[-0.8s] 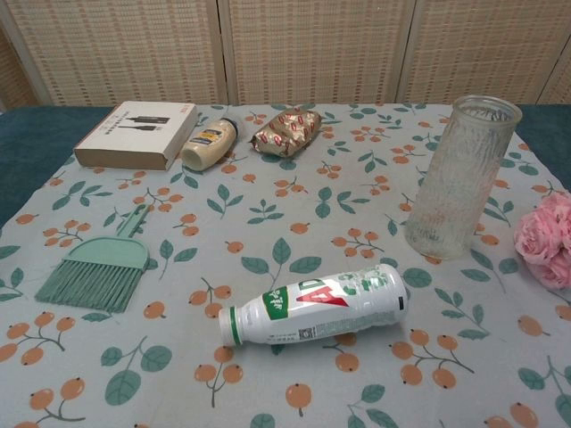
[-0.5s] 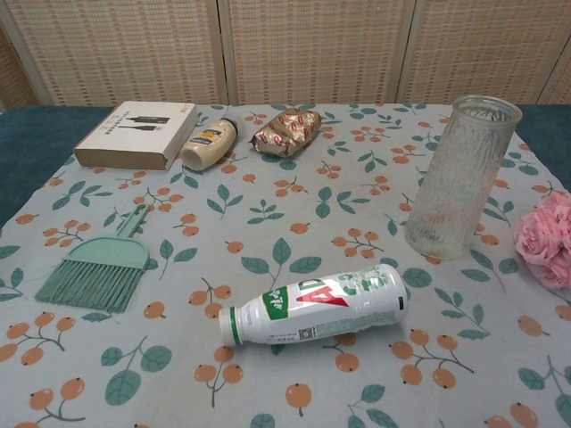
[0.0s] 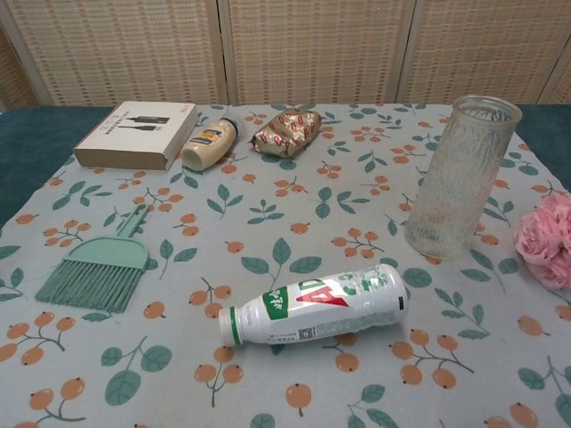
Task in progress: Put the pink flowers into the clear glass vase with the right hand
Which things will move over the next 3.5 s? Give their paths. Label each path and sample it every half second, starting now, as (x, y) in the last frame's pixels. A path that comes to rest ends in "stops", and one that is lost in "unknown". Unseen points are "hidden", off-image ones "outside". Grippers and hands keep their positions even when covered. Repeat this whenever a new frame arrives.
pink flower bouquet: (547, 241) (547, 241) (560, 240) hidden hidden (537, 24) (530, 39) (526, 57)

